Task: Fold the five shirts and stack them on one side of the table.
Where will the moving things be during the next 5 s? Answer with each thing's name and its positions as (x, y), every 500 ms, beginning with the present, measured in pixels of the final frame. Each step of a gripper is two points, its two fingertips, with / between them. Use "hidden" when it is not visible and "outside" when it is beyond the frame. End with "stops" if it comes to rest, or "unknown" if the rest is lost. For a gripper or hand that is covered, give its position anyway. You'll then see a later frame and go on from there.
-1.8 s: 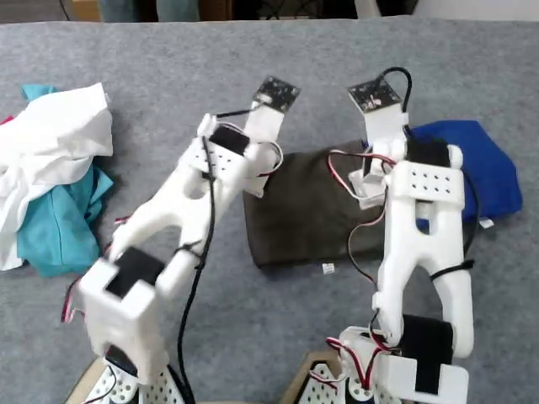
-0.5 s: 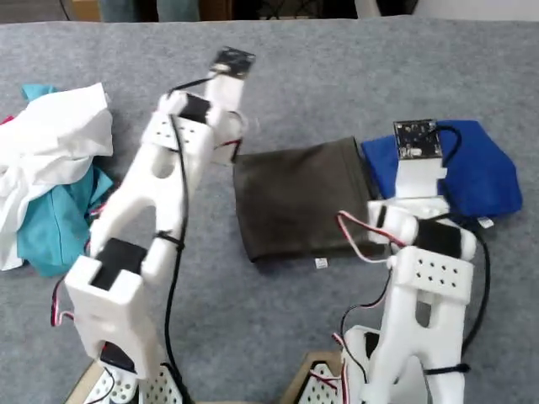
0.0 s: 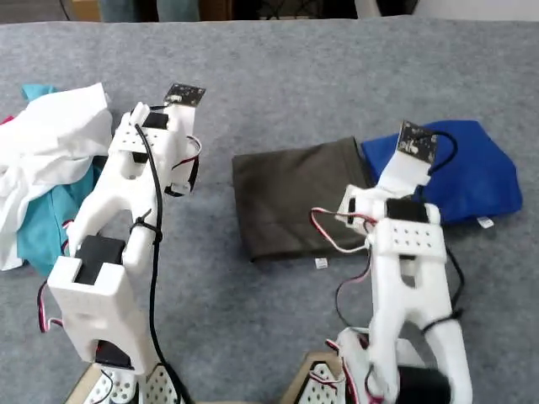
olive green shirt: (308, 200) (308, 200) (309, 200) (310, 200) (308, 203) (308, 202) (308, 201) (315, 192) (333, 163) (387, 132) (440, 140)
left gripper: (174, 187)/(190, 189) (171, 186)/(188, 189) (170, 186)/(187, 188) (174, 181)/(191, 184) (194, 166)/(212, 167) (217, 165)/(235, 166) (240, 164)/(258, 164) (258, 155)/(270, 155) (277, 124)/(283, 124) (316, 95)/(322, 96) (359, 110)/(365, 113)
right gripper: (360, 221)/(344, 214) (355, 226)/(335, 215) (358, 221)/(340, 212) (360, 217)/(345, 210) (357, 215)/(350, 213) (357, 215)/(350, 213) (357, 215)/(350, 213) (359, 201)/(352, 199) (375, 170)/(368, 167) (432, 144)/(426, 141) (489, 156)/(484, 151)

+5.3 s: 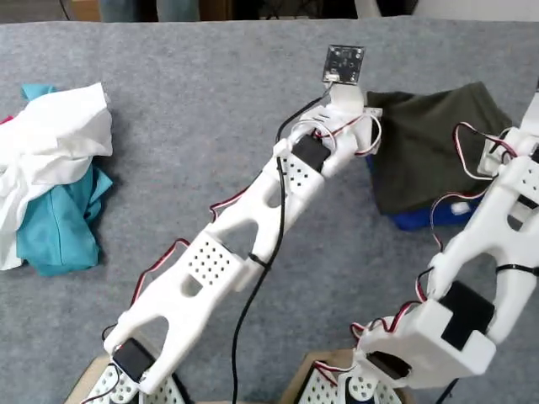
olive green shirt: (440, 148) (420, 161) stops
white printed shirt: (46, 158) (46, 158) (46, 158) (46, 158) (46, 158) (45, 158) (51, 148) (104, 161) (166, 195) (186, 217) (183, 217)
teal shirt: (61, 185) (61, 185) (61, 185) (61, 185) (61, 185) (61, 185) (61, 185) (66, 185) (71, 185) stops
left gripper: (364, 116)/(370, 119) (358, 129)/(382, 134) (278, 118)/(298, 123) (178, 139)/(201, 137) (78, 160)/(104, 151) (19, 169)/(35, 161) (61, 136)/(67, 133) (184, 179)/(189, 181) (247, 207)/(272, 218) (139, 163)/(192, 183) (40, 182)/(85, 204)
right gripper: (494, 164)/(489, 160) (497, 171)/(488, 162) (472, 178)/(459, 168) (430, 187)/(417, 181) (387, 196)/(375, 194) (362, 202)/(349, 202) (362, 202)/(349, 202) (362, 202)/(349, 202) (362, 200)/(349, 200) (317, 208)/(304, 213) (243, 226)/(230, 237)

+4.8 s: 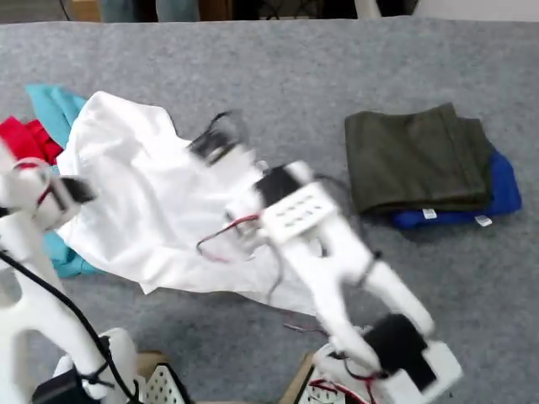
white printed shirt: (184, 217) (181, 216) (179, 216) (181, 205) (217, 199) (228, 198) (231, 197) (232, 195) (232, 193) stops
left gripper: (49, 175)/(96, 197) (27, 192)/(68, 215) (4, 209)/(41, 232) (0, 217)/(29, 242) (0, 219)/(28, 243) (0, 219)/(28, 244) (0, 225)/(25, 250) (0, 232)/(22, 258) (0, 232)/(23, 258) (0, 232)/(25, 258) outside
right gripper: (249, 226)/(235, 237) (234, 227)/(223, 236) (218, 229)/(211, 235) (207, 195)/(201, 201) (288, 163)/(281, 166) (302, 160)/(288, 164) (252, 197)/(237, 205) (190, 242)/(179, 254) (192, 205)/(181, 215) (195, 167)/(183, 176) (176, 175)/(166, 184)

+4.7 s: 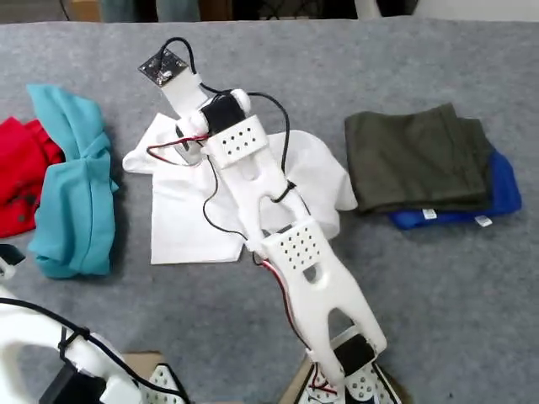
white printed shirt: (232, 190) (232, 190) (232, 190) (232, 190) (232, 190) (232, 190) (232, 190) (225, 183) (209, 178) (196, 192) (227, 188)
left gripper: (0, 232)/(25, 258) outside outside outside outside outside outside outside (0, 263)/(6, 289) (0, 259)/(11, 285) (19, 229)/(47, 256)
right gripper: (195, 151)/(184, 160) (163, 190)/(154, 201) (137, 224)/(130, 236) (138, 239)/(131, 251) (138, 253)/(132, 266) (142, 260)/(136, 274) (153, 242)/(147, 252) (126, 192)/(121, 198) (115, 116)/(110, 121) (186, 95)/(181, 99) (315, 94)/(308, 95)

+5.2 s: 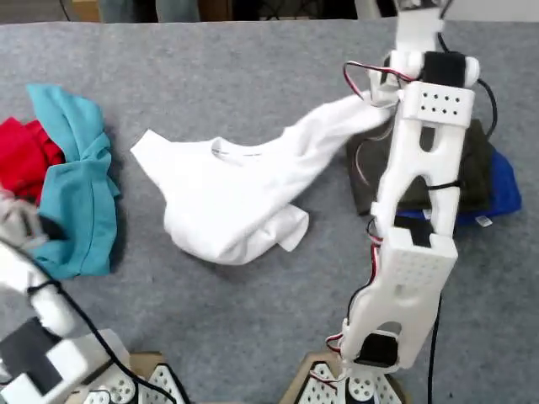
white printed shirt: (251, 182) (244, 190) (244, 190) (244, 190) (244, 190) (244, 190) (241, 186) (227, 163) (213, 140) (206, 129) (223, 163)
left gripper: (32, 210)/(69, 237) (143, 180)/(184, 184) (155, 174)/(195, 176) (165, 167)/(201, 168) (164, 158)/(193, 163) (169, 167)/(194, 175) (166, 164)/(190, 172) (139, 144)/(156, 150) (113, 124)/(123, 129) (91, 114)/(97, 117) (91, 144)/(97, 147)
right gripper: (382, 99)/(375, 98) (340, 131)/(334, 131) (333, 135)/(326, 135) (327, 138)/(320, 138) (327, 138)/(320, 138) (327, 138)/(320, 138) (328, 129)/(321, 129) (334, 86)/(327, 86) (340, 42)/(333, 43) (341, 8)/(334, 10) (325, 13)/(318, 15)

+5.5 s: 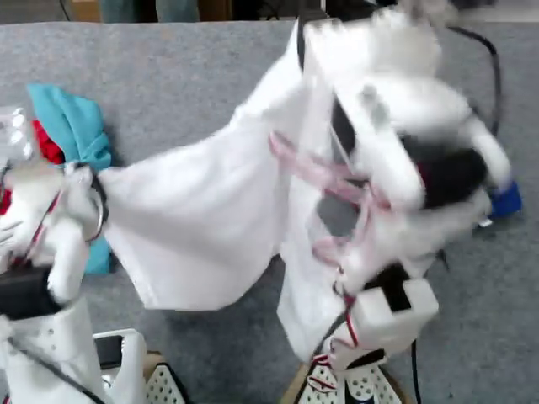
white printed shirt: (240, 198) (241, 181) (243, 171) (244, 182) (244, 193) (245, 197) (246, 201) (244, 205) (243, 209) stops
left gripper: (91, 174)/(97, 177) (106, 134)/(112, 136) (122, 117)/(128, 117) (138, 188)/(144, 188) (151, 246)/(157, 246) (148, 253)/(154, 253) (144, 260)/(151, 260) (134, 264)/(146, 264) (125, 267)/(143, 267) (127, 240)/(148, 238) (135, 203)/(151, 199)
right gripper: (308, 19)/(302, 21) (299, 23)/(293, 26) (295, 42)/(288, 44) (309, 116)/(303, 118) (323, 180)/(317, 182) (336, 205)/(329, 206) (347, 225)/(340, 226) (353, 225)/(342, 226) (357, 226)/(344, 226) (335, 197)/(321, 199) (294, 159)/(280, 162)

